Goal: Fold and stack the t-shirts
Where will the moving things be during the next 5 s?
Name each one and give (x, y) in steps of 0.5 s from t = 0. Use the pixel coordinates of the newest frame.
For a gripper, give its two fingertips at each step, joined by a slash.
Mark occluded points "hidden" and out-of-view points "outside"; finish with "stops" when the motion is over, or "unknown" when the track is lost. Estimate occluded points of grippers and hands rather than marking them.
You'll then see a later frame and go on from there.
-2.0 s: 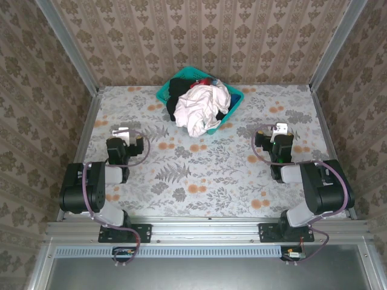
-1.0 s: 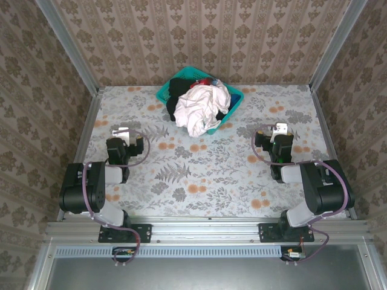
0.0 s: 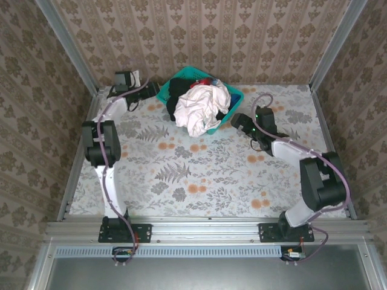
teal plastic laundry basket: (200, 99) (186, 101) (173, 102) (159, 103) (148, 102) (144, 101) (137, 101) (127, 100) (122, 100) stops
white t-shirt with red print: (201, 107) (189, 108) (177, 109) (165, 109) (156, 106) (152, 106) (145, 105) (135, 104) (130, 103) stops
black t-shirt: (187, 100) (172, 103) (158, 106) (144, 108) (134, 107) (131, 106) (124, 106) (114, 106) (108, 106) stops
blue garment: (232, 100) (218, 98) (204, 96) (191, 94) (182, 91) hidden hidden hidden hidden hidden (153, 87)
robot's left gripper: (145, 93)/(157, 88) (159, 98)/(163, 96) (137, 114)/(142, 110) (114, 115)/(127, 108) (162, 113)/(179, 116) (176, 107)/(186, 110) (164, 107)/(168, 108) (154, 103)/(162, 105) (145, 92)/(162, 94) (113, 109)/(133, 107) (130, 103)/(131, 103)
robot's right gripper: (235, 119)/(251, 128) (226, 111)/(235, 119) (209, 108)/(214, 111) (180, 104)/(187, 107) (192, 102)/(206, 107) (244, 124)/(258, 132) (249, 123)/(264, 130) (250, 123)/(265, 131) (250, 123)/(265, 131) (244, 127)/(258, 133) (242, 128)/(256, 133)

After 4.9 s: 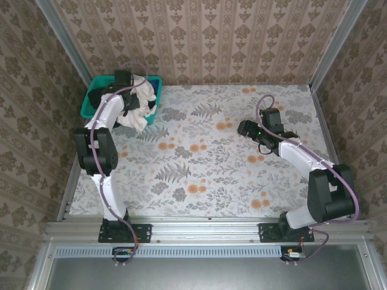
teal plastic laundry basket: (122, 100) (122, 100) (122, 100) (122, 100) (125, 109) (127, 118) (130, 124) (130, 118) (131, 112) (132, 108) (132, 108)
white t-shirt with red print: (131, 102) (135, 100) (137, 103) (135, 103) (136, 113) (136, 127) (135, 136) (132, 127) (129, 118) (127, 112) (123, 111)
black t-shirt: (108, 106) (108, 107) (108, 107) (108, 107) (110, 114) (112, 120) (115, 123) (119, 114) (123, 106) (125, 100) (124, 99)
blue garment: (153, 87) (153, 87) (153, 87) hidden hidden hidden (164, 125) (161, 124) (158, 122) (155, 121) hidden
robot's left gripper: (129, 105)/(130, 105) (132, 90)/(133, 90) (130, 92)/(145, 91) (156, 92)/(167, 94) (159, 115)/(162, 116) (149, 126)/(170, 130) (107, 163)/(121, 147) (115, 135)/(126, 122) (105, 112)/(119, 100) (100, 113)/(122, 105) (162, 110)/(181, 113)
robot's right gripper: (242, 128)/(256, 133) (238, 130)/(253, 135) (236, 129)/(251, 134) (236, 129)/(251, 134) (236, 129)/(251, 134) (204, 121)/(218, 123) (168, 120)/(179, 119) (169, 122)/(175, 122) (148, 139)/(158, 138) (191, 128)/(203, 127) (225, 135)/(238, 136)

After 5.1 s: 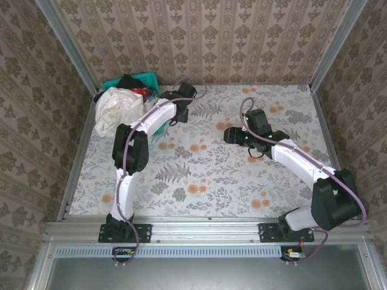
teal plastic laundry basket: (132, 108) (125, 106) (105, 106) stops
white t-shirt with red print: (123, 111) (114, 110) (91, 112) (90, 109) (91, 109) (105, 108) (152, 99) (199, 89) (223, 94) (213, 122) (209, 133)
black t-shirt: (123, 98) (119, 97) (98, 98) (99, 97) (99, 97) (99, 98) (99, 99) stops
blue garment: hidden (149, 123) (127, 123) (122, 120) (122, 120) (122, 120) hidden hidden hidden (122, 120) (122, 120)
robot's left gripper: (160, 113)/(178, 116) (150, 118)/(154, 118) (129, 117)/(132, 118) (126, 116)/(134, 117) (117, 95)/(139, 95) (101, 103)/(113, 100) (106, 74)/(106, 74) (176, 22)/(176, 22) (165, 58)/(167, 58) (147, 114)/(167, 112) (207, 148)/(225, 156)
robot's right gripper: (226, 135)/(240, 137) (228, 134)/(242, 136) (228, 136)/(241, 138) (228, 136)/(241, 138) (229, 134)/(243, 136) (229, 135)/(243, 137) (230, 133)/(244, 135) (205, 126)/(220, 125) (211, 123)/(225, 120) (243, 136)/(258, 138) (257, 146)/(268, 151)

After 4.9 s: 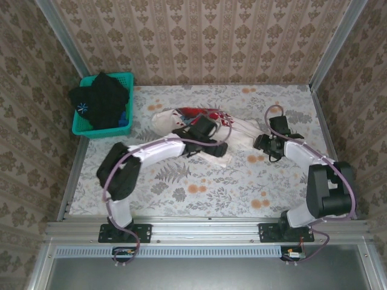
white t-shirt with red print: (209, 133) (209, 133) (208, 133) (209, 135) (211, 137) (212, 140) (214, 145) (216, 150) (216, 153) stops
robot's left gripper: (203, 140)/(222, 147) (213, 151)/(222, 155) (188, 148)/(193, 151) (189, 156)/(207, 165) (209, 156)/(222, 163) (199, 162)/(200, 162) (167, 163)/(167, 163) (156, 126)/(157, 127) (161, 148)/(175, 153) (170, 176)/(181, 177) (172, 178)/(176, 178)
robot's right gripper: (258, 145)/(270, 150) (257, 148)/(264, 152) (260, 142)/(261, 142) (262, 149)/(262, 149) (265, 153)/(266, 154) (270, 154)/(271, 154) (273, 152)/(273, 152) (277, 123)/(277, 123) (269, 148)/(269, 148) stops

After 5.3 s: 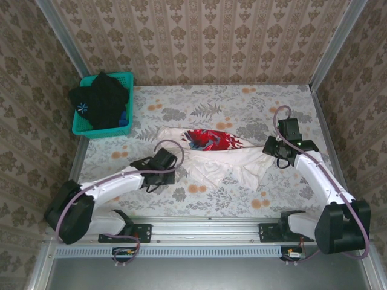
white t-shirt with red print: (216, 155) (213, 121) (217, 88) (215, 76) (208, 102) (213, 145) (213, 145) (213, 145) (213, 145) (213, 145) (217, 143)
robot's left gripper: (168, 176)/(168, 176) (123, 87)/(123, 87) (125, 0)/(125, 0) outside (140, 133)/(140, 133) (138, 156)/(152, 157) (169, 120)/(179, 121) (165, 145)/(174, 145) stops
robot's right gripper: (270, 147)/(270, 148) (272, 107)/(273, 107) (297, 22)/(297, 22) (320, 17)/(321, 17) (271, 133)/(271, 134) (270, 148)/(281, 152) (256, 127)/(265, 130) (267, 125)/(274, 129) (268, 131)/(278, 137) (268, 135)/(271, 137) (282, 116)/(283, 116)

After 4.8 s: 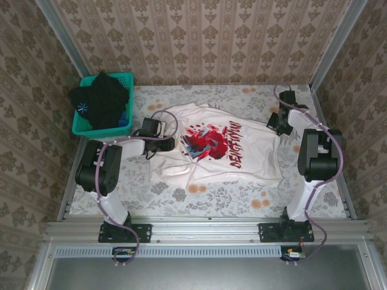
white t-shirt with red print: (213, 145) (224, 140) (226, 140) (224, 141) (221, 142) (219, 142) stops
robot's left gripper: (165, 144)/(172, 144) (168, 145)/(176, 145) (174, 103)/(185, 103) (185, 106)/(185, 106) (183, 102)/(184, 102) (178, 130)/(191, 130) (177, 119)/(188, 120) (189, 110)/(196, 111) (192, 113)/(192, 113) (190, 102)/(199, 103) (189, 107)/(189, 107)
robot's right gripper: (275, 129)/(276, 129) (291, 97)/(298, 100) (233, 141)/(248, 144) (241, 164)/(256, 169) (240, 169)/(256, 174) (244, 147)/(259, 152) (247, 146)/(262, 151) (247, 148)/(262, 153) stops

